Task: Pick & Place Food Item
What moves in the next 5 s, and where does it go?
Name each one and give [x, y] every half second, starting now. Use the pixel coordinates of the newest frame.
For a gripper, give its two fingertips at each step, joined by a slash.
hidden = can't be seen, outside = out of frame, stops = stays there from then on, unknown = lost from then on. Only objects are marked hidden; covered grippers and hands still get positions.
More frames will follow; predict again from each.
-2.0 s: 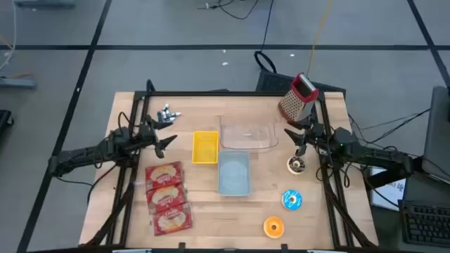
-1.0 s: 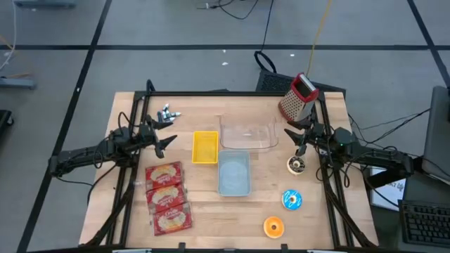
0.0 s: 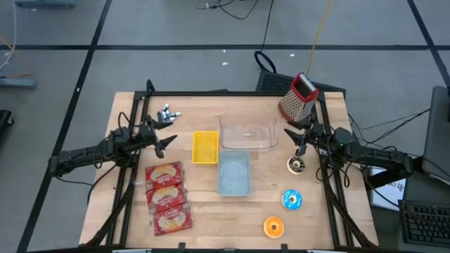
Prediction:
robot's right gripper: [283, 131]/[286, 124] [283, 131]/[286, 124] [283, 131]/[286, 124] [283, 131]/[286, 124] [283, 131]/[286, 124] [283, 131]/[286, 124] [283, 131]/[286, 124] [286, 129]/[287, 123] [286, 143]/[283, 133] [294, 178]/[298, 168] [303, 176]/[309, 167]

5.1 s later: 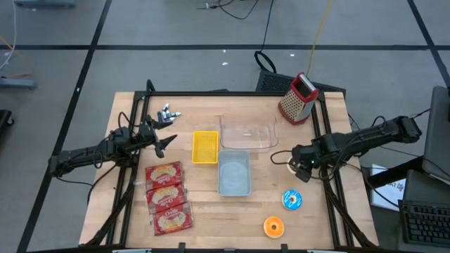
chocolate donut: [296, 165] [295, 165] [295, 165] [285, 166] [273, 165] [265, 153] [259, 134] [250, 128] [242, 131] stops
robot's left gripper: [173, 123]/[177, 135] [173, 123]/[177, 135] [173, 123]/[177, 135] [173, 123]/[177, 135] [173, 123]/[177, 135] [174, 124]/[177, 136] [173, 123]/[174, 132] [167, 115]/[170, 120] [179, 124]/[179, 131] [215, 129]/[218, 139] [241, 123]/[245, 135]
robot's right gripper: [302, 173]/[308, 164] [296, 163]/[303, 156] [296, 161]/[301, 156] [286, 161]/[287, 160] [272, 161]/[273, 159] [265, 152]/[265, 150] [262, 129]/[262, 127] [252, 123]/[252, 121] [243, 128]/[243, 126] [245, 124]/[246, 122] [248, 123]/[249, 121]

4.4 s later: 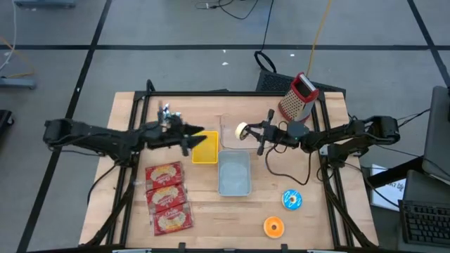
chocolate donut: [241, 131] [242, 129] [244, 127] [241, 124] [224, 121] [210, 139] [206, 151] stops
robot's left gripper: [207, 129]/[209, 137] [237, 123]/[242, 135] [244, 120]/[249, 132] [245, 123]/[247, 126] [221, 119]/[222, 120] [208, 140]/[209, 141] [207, 149]/[207, 151] [207, 149]/[208, 151] [205, 143]/[209, 150] [212, 142]/[214, 151] [216, 139]/[216, 149]
robot's right gripper: [243, 127]/[244, 125] [248, 123]/[249, 121] [247, 124]/[249, 122] [247, 126]/[249, 123] [251, 131]/[256, 121] [255, 126]/[260, 116] [255, 124]/[261, 115] [255, 125]/[261, 115] [255, 125]/[261, 115] [255, 128]/[260, 119] [268, 186]/[266, 176]

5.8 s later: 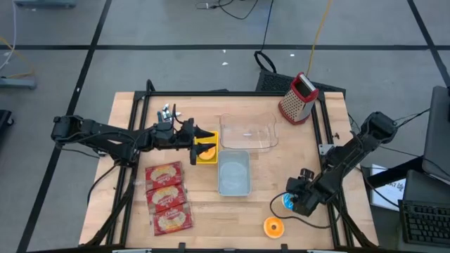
blue frosted donut: [292, 200] [290, 199] [267, 179] [252, 156] [237, 133] [229, 123] [224, 125] [215, 138] [205, 150] stops
robot's left gripper: [215, 135]/[216, 144] [215, 134]/[216, 144] [215, 134]/[216, 144] [220, 134]/[221, 145] [226, 128]/[228, 139] [228, 119]/[232, 129] [222, 121]/[222, 121] [207, 135]/[207, 136] [206, 148]/[207, 148] [205, 146]/[208, 148] [205, 149]/[209, 154]
robot's right gripper: [294, 198]/[296, 189] [291, 193]/[291, 189] [269, 175]/[269, 173] [241, 136]/[241, 135] [234, 122]/[234, 121] [232, 124]/[233, 123] [241, 130]/[245, 120] [254, 135]/[258, 123] stops

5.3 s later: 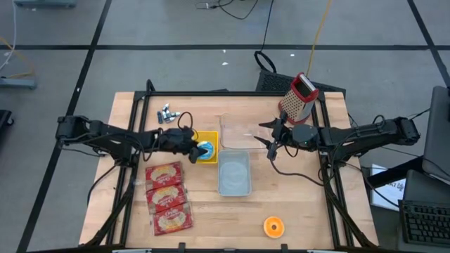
robot's left gripper: [204, 145]/[208, 151] [205, 151]/[208, 157] [199, 143]/[204, 150] [202, 144]/[206, 152] [197, 139]/[202, 148] [201, 140]/[205, 149] [206, 149]/[208, 159] [207, 153]/[208, 159] [210, 157]/[210, 158] [209, 161]/[209, 162] [209, 159]/[209, 164]

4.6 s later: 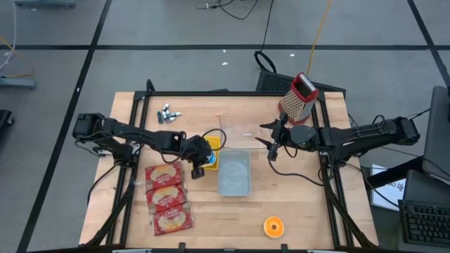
orange donut: [274, 227] [274, 227] [274, 227] [274, 227] [274, 227] [274, 227] [273, 227] [273, 225] [265, 201] [247, 154] [238, 134]
robot's left gripper: [209, 162]/[209, 162] [208, 156]/[209, 162] [207, 155]/[209, 165] [214, 143]/[215, 155] [217, 144]/[217, 157] [216, 139]/[218, 151] [215, 135]/[218, 147] [215, 135]/[218, 146] [216, 134]/[219, 145] [224, 135]/[227, 147] [226, 124]/[230, 136]
robot's right gripper: [256, 137]/[259, 126] [256, 137]/[259, 126] [256, 137]/[259, 126] [257, 168]/[255, 156] [273, 215]/[266, 204] [276, 223]/[273, 212] [275, 229]/[273, 218] [272, 223]/[272, 218] [264, 200]/[264, 198] [249, 145]/[249, 143] [238, 128]/[239, 126]

